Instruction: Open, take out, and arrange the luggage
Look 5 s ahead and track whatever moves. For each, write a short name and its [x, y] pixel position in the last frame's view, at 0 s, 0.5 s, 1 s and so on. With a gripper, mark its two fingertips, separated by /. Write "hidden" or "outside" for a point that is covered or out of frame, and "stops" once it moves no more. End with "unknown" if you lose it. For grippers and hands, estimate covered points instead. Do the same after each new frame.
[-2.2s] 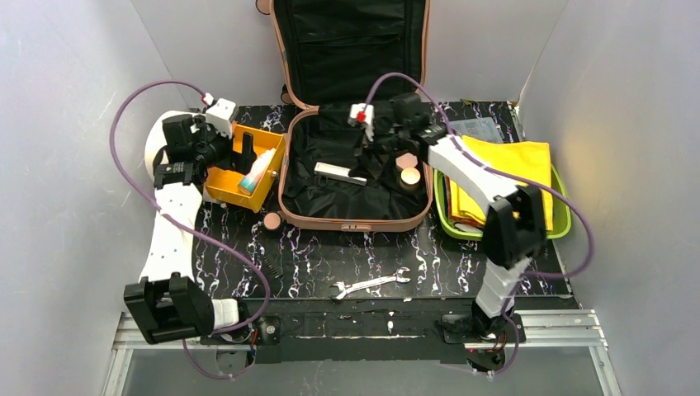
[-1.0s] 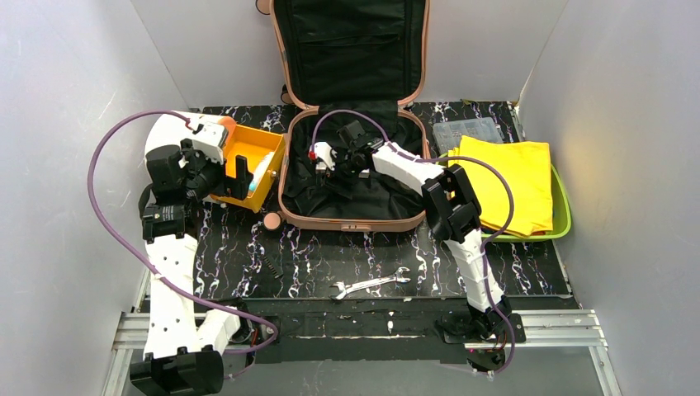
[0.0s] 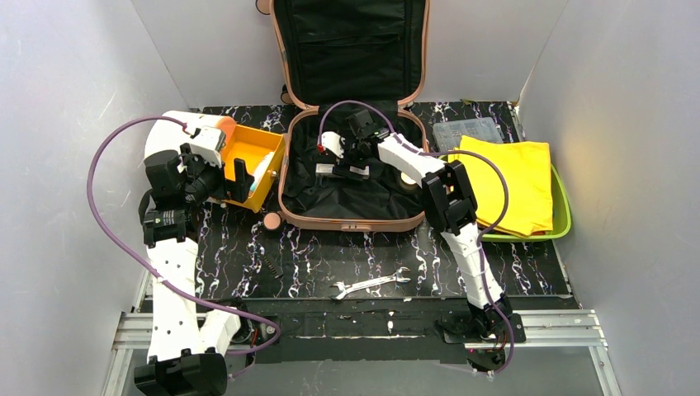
long white box: [342, 171] [344, 169] [346, 167] [350, 168] [351, 171] [350, 176] [348, 177] [342, 174] [308, 147] [248, 147] [244, 160]
robot's left gripper: [220, 166]/[253, 176] [224, 166]/[256, 177] [232, 166]/[262, 179] [276, 149]/[291, 171] [318, 148]/[322, 170] [338, 164]/[339, 188] [340, 173]/[340, 182] [336, 175]/[336, 181] [259, 151]/[267, 156] [228, 159]/[237, 162] [229, 163]/[238, 165]
robot's right gripper: [348, 179]/[350, 155] [348, 173]/[349, 163] [348, 163]/[349, 156] [357, 161]/[358, 154] [365, 175]/[365, 166] [363, 179]/[363, 169] [363, 179]/[363, 169] [362, 185]/[366, 152] [382, 180]/[394, 146] [389, 193]/[403, 164] [390, 193]/[403, 164]

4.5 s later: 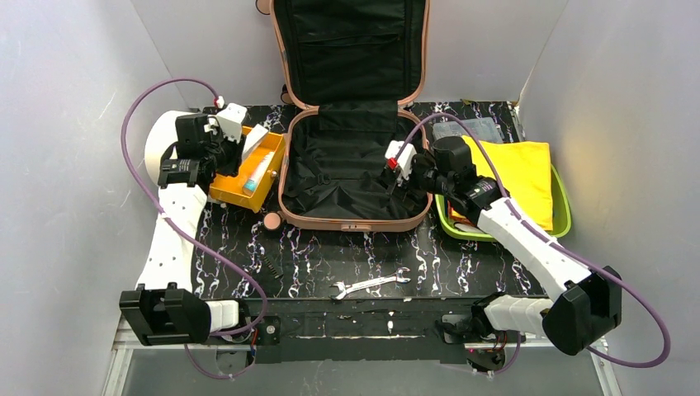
long white box: [248, 147] [244, 160] [240, 171] [240, 172] hidden hidden hidden hidden hidden [227, 160] [227, 160]
yellow drawer: [245, 167] [245, 167] [245, 167] [244, 168] [241, 168] [240, 168] [233, 163] stops
pink and blue tube: [258, 171] [258, 171] [258, 171] [255, 172] [253, 173] hidden hidden hidden hidden [240, 162] [240, 162]
robot's left gripper: [232, 157]/[241, 160] [229, 162]/[238, 165] [220, 160]/[249, 167] [236, 150]/[267, 164] [249, 151]/[276, 172] [245, 144]/[268, 163] [246, 142]/[258, 154] [236, 132]/[254, 148] [207, 101]/[242, 118] [130, 109]/[168, 107] [124, 112]/[126, 111]
robot's right gripper: [388, 193]/[401, 163] [389, 191]/[403, 161] [391, 193]/[405, 164] [392, 194]/[405, 165] [394, 194]/[407, 166] [395, 193]/[409, 165] [395, 193]/[409, 165] [395, 194]/[408, 166] [358, 193]/[367, 166] [305, 189]/[311, 164] [305, 200]/[311, 178]

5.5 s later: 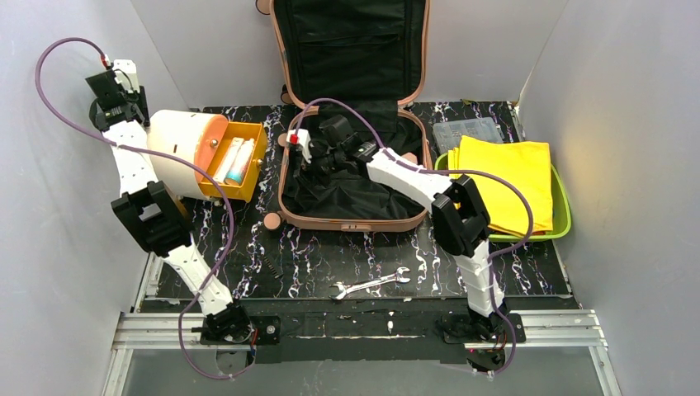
long white box: [227, 160] [227, 160] [227, 160] [228, 160] [238, 160] [248, 161] [259, 162] hidden hidden hidden hidden
cream rounded drawer cabinet: [183, 154] [183, 154] [183, 154] [185, 154] [196, 156] [208, 157] [219, 159] stops
yellow drawer: [233, 161] [233, 161] [234, 161] [235, 161] [240, 161] [246, 162] [252, 162] [243, 163] [237, 163] stops
pink and blue tube: [240, 162] [240, 162] [240, 162] [240, 162] [250, 162] [259, 163] [268, 163] hidden hidden hidden hidden
robot's left gripper: [126, 118]/[140, 117] [133, 116]/[149, 115] [133, 117]/[147, 117] [114, 119]/[146, 121] [120, 118]/[151, 123] [132, 120]/[159, 125] [180, 185]/[201, 185] [179, 188]/[200, 188] [176, 190]/[199, 189] [171, 181]/[198, 178] [171, 177]/[199, 172]
robot's right gripper: [295, 200]/[300, 178] [282, 197]/[288, 176] [279, 195]/[285, 174] [277, 194]/[283, 174] [276, 193]/[283, 173] [277, 193]/[283, 172] [278, 182]/[280, 170] [266, 182]/[268, 170] [255, 183]/[258, 170] [257, 179]/[259, 165] [251, 174]/[253, 162]

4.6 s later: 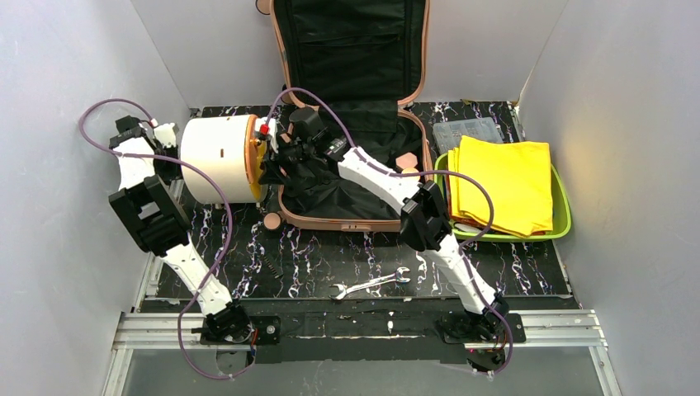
cream rounded drawer cabinet: [222, 159] [224, 159] [225, 159] [226, 160] [227, 160] [227, 160] [227, 160] [229, 151] [230, 143] stops
robot's left gripper: [172, 183]/[199, 180] [171, 177]/[199, 172] [169, 176]/[198, 171] [156, 158]/[187, 152] [177, 174]/[210, 178] [199, 201]/[217, 203] [188, 196]/[205, 195] [174, 170]/[190, 167] [181, 150]/[199, 149] [241, 156]/[258, 161] [243, 167]/[256, 173]
robot's right gripper: [258, 182]/[260, 168] [252, 173]/[254, 159] [252, 178]/[253, 168] [290, 188]/[291, 172] [341, 205]/[342, 184] [365, 205]/[368, 183] [365, 206]/[368, 184] [366, 206]/[369, 184] [369, 204]/[373, 182] stops

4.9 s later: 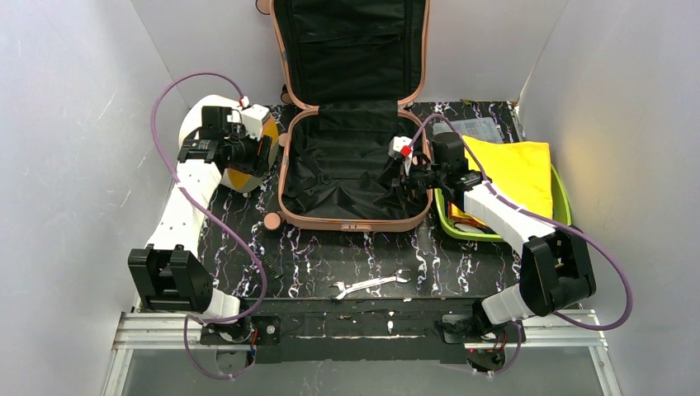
robot's left gripper: [252, 161]/[267, 167] [233, 169]/[246, 174] [201, 176]/[214, 179] [203, 162]/[216, 165] [174, 128]/[175, 128] [172, 141]/[173, 141] [168, 122]/[169, 123] [179, 112]/[180, 112] [250, 75]/[251, 75] [279, 97]/[280, 97] [272, 113]/[273, 114]
robot's right gripper: [372, 201]/[376, 179] [372, 201]/[375, 179] [373, 203]/[376, 181] [374, 202]/[377, 181] [374, 202]/[377, 181] [374, 202]/[377, 181] [375, 203]/[378, 182] [376, 205]/[378, 185] [381, 201]/[384, 181] [386, 197]/[391, 178] [386, 197]/[390, 178]

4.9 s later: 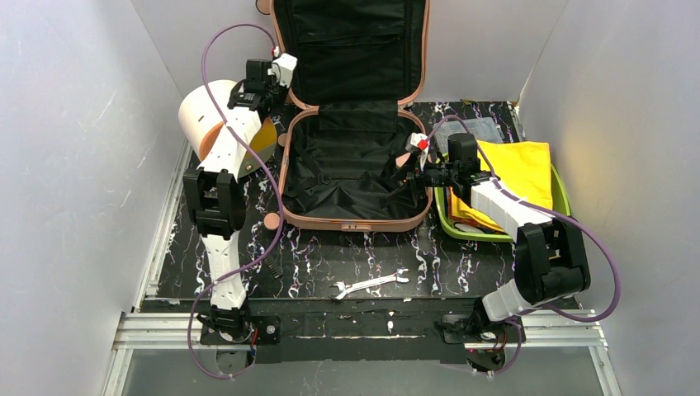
cream rounded drawer cabinet: [226, 130] [219, 135] [212, 140] [208, 142] [208, 142] [208, 142] [208, 142] [208, 139] stops
yellow drawer: [232, 139] [222, 145] [212, 151] [207, 154] stops
robot's left gripper: [278, 104]/[279, 105] [267, 117]/[268, 118] [253, 129]/[254, 129] [244, 134]/[246, 135] [227, 174]/[243, 181] [216, 206]/[229, 208] [215, 199]/[226, 200] [208, 189]/[219, 190] [204, 188]/[216, 189] [199, 183]/[212, 182] [203, 184]/[214, 184]

